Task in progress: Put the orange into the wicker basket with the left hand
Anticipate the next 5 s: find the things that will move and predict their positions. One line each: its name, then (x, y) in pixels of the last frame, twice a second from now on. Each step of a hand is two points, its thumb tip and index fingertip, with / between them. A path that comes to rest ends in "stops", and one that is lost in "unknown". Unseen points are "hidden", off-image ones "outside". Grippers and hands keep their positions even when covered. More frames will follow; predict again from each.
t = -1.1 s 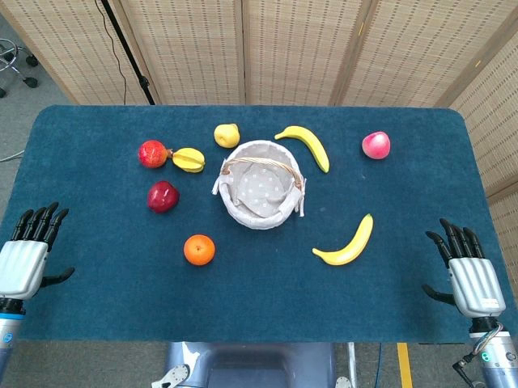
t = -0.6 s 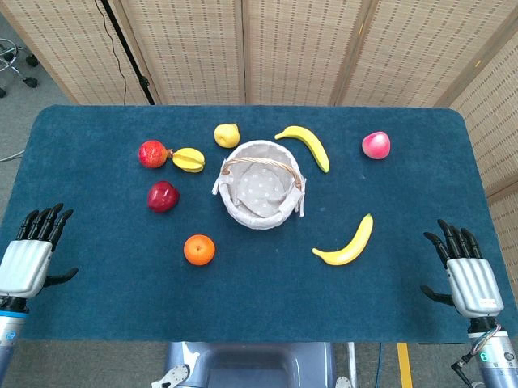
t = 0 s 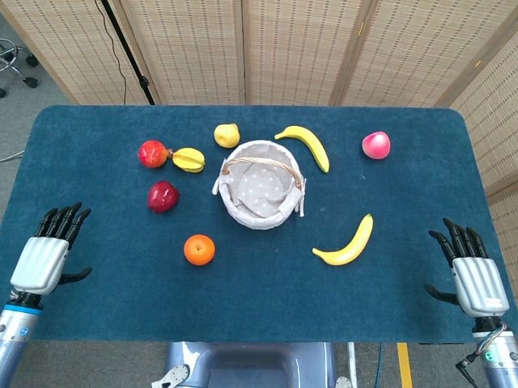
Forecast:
orange: (199, 250) (199, 250) (199, 250) (200, 248) (195, 242) (189, 228) (193, 205) (222, 194) (247, 194) (250, 178) (260, 183)
left robot hand: (91, 269)/(90, 210) (138, 275)/(146, 218) (178, 277)/(195, 226) (195, 267)/(210, 226) (198, 259)/(208, 230) (194, 244)/(200, 214) (199, 222)/(204, 191) (226, 213)/(235, 180) (242, 217)/(260, 176) (225, 221)/(245, 167) (138, 237)/(144, 177)
right robot hand: (425, 285)/(429, 232) (427, 285)/(432, 231) (435, 285)/(443, 230) (437, 285)/(446, 230) (438, 285)/(447, 230) (438, 284)/(447, 230) (435, 284)/(444, 230) (438, 284)/(447, 230) (437, 284)/(446, 230) (434, 285)/(443, 231) (430, 287)/(435, 232)

